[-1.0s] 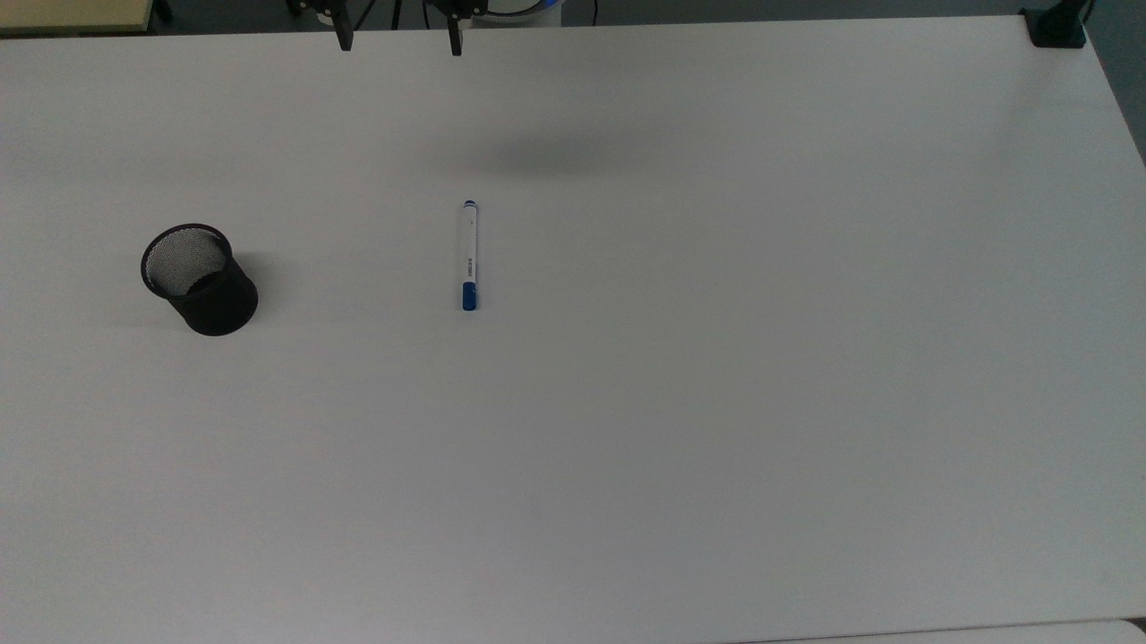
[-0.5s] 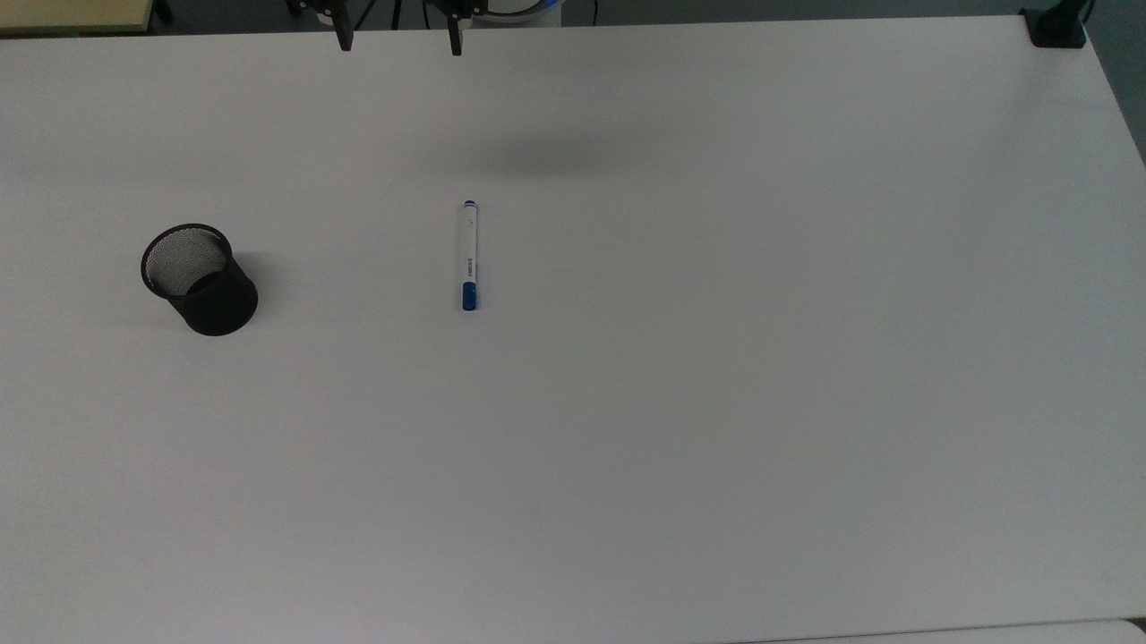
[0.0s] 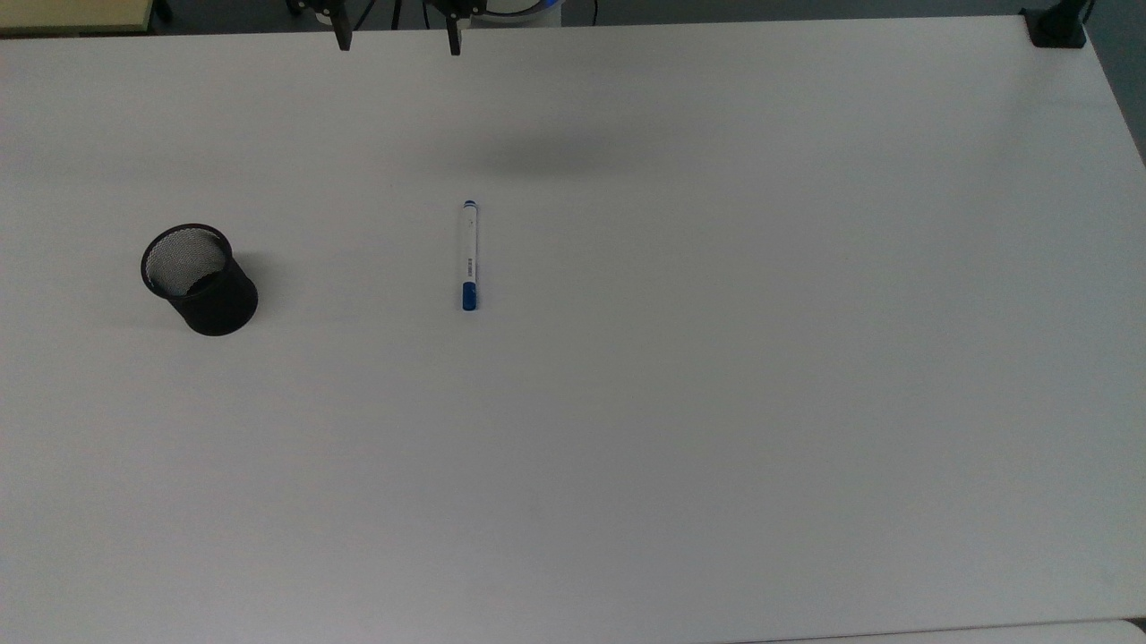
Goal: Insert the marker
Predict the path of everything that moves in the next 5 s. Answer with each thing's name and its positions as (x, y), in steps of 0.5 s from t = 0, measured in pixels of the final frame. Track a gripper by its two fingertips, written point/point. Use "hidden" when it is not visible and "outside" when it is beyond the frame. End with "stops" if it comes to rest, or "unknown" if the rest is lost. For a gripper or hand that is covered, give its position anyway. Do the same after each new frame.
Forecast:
white marker with blue cap: (469, 256) (469, 256) (469, 256) (469, 256) (468, 256) (431, 251) (280, 221) (187, 243) (159, 260) (175, 283) (170, 275)
gripper: (349, 45)/(449, 49) (323, 100)/(418, 86) (354, 201)/(440, 191) (417, 271)/(491, 269) (444, 300)/(486, 301) (437, 301)/(451, 302) (248, 238)/(264, 242) (161, 264)/(178, 268) (114, 276)/(131, 282) (150, 305)/(166, 309) (117, 280)/(149, 291)

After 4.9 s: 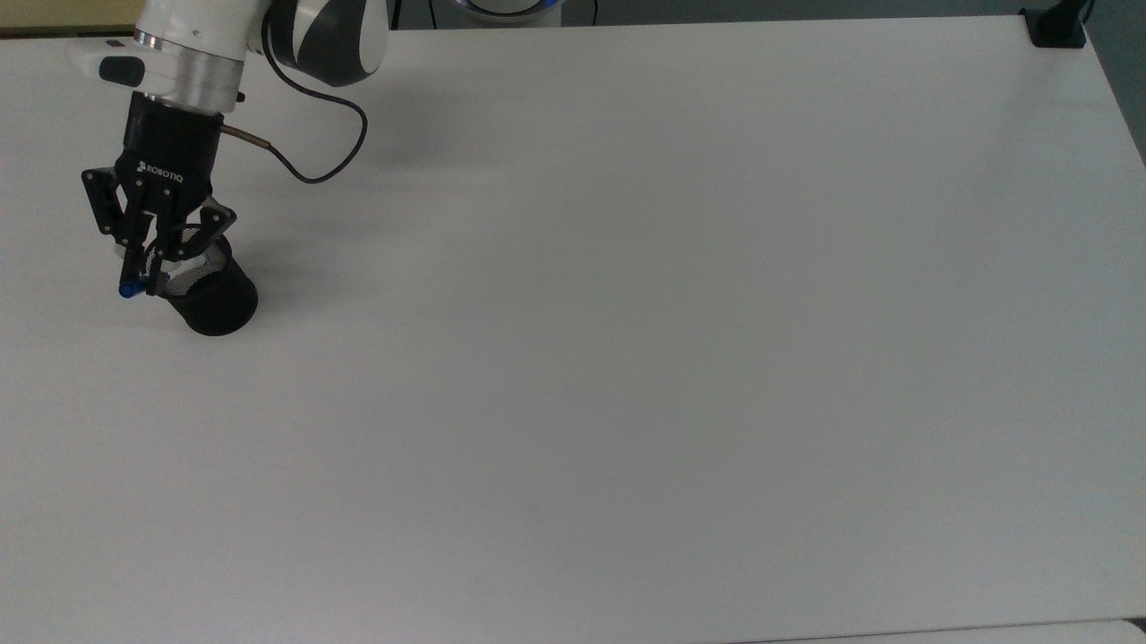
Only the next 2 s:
white marker with blue cap: (167, 274) (190, 283) stops
gripper: (130, 290)/(151, 297) (84, 250)/(172, 280) (73, 175)/(166, 208) (192, 50)/(283, 69) (333, 41)/(427, 57)

